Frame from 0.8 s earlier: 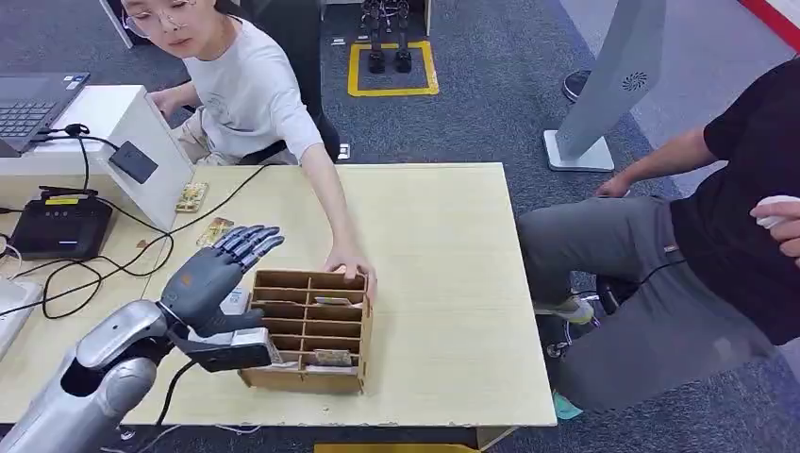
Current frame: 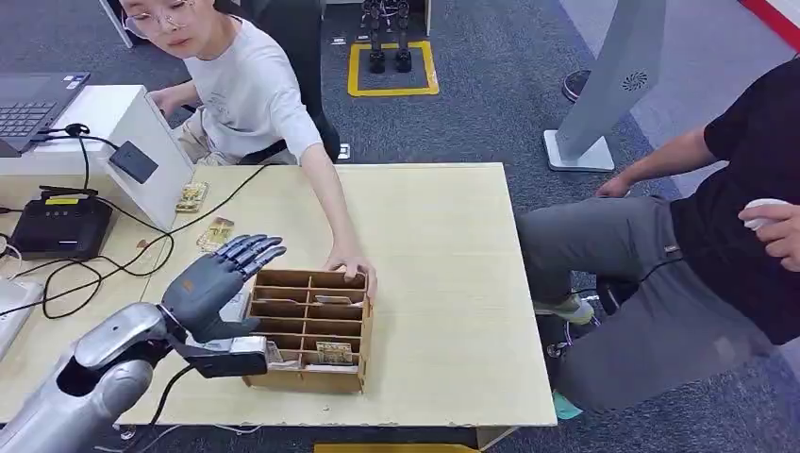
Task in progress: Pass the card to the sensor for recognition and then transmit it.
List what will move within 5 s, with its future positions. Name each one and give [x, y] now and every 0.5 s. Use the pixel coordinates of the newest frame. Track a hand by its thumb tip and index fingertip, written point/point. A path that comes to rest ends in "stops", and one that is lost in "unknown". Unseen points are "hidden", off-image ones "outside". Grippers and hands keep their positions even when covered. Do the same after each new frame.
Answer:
gold printed card: [278, 304] [276, 304] [275, 305] [275, 305] [272, 307] [269, 309] [265, 310] [169, 190] [138, 153] [152, 153] [204, 194]
dark smartphone: hidden hidden hidden hidden hidden hidden hidden [160, 103] [147, 71] [142, 57] [142, 54]
white handheld controller: [769, 214] [769, 214] [761, 222] [760, 223] hidden hidden hidden hidden [672, 282] [676, 287] [679, 294]
left robot hand: [259, 323]/[285, 249] [264, 330]/[292, 258] [266, 333]/[296, 262] [267, 334]/[295, 263] [265, 328]/[287, 273] [262, 320]/[277, 286] [259, 313]/[266, 299] [142, 179]/[155, 165] [112, 144]/[122, 132] [138, 155]/[143, 141] [201, 200]/[202, 188]
white-shirted person's hand, image right: [326, 272]/[349, 278] [326, 272]/[348, 279] [325, 273]/[348, 280] [325, 273]/[348, 280] [321, 272]/[339, 280] [317, 271]/[329, 280] [312, 270]/[319, 279] [306, 257]/[311, 265] [212, 167]/[208, 206] [171, 144]/[166, 170] [212, 184]/[208, 198]
white-shirted person's hand, image left: [149, 95]/[158, 115] [149, 94]/[158, 114] [148, 94]/[158, 114] [148, 94]/[158, 114] [147, 93]/[158, 113] [147, 92]/[158, 112] [146, 91]/[158, 111] [150, 88]/[154, 98] [152, 63]/[153, 77] [152, 51]/[146, 66] [150, 48]/[142, 63]
black-shirted person's hand, image right: [775, 204]/[739, 216] [775, 204]/[740, 216] [768, 213]/[732, 223] [768, 213]/[734, 224] outside outside outside outside [680, 264]/[652, 290] [682, 269]/[656, 296] [684, 275]/[658, 302]

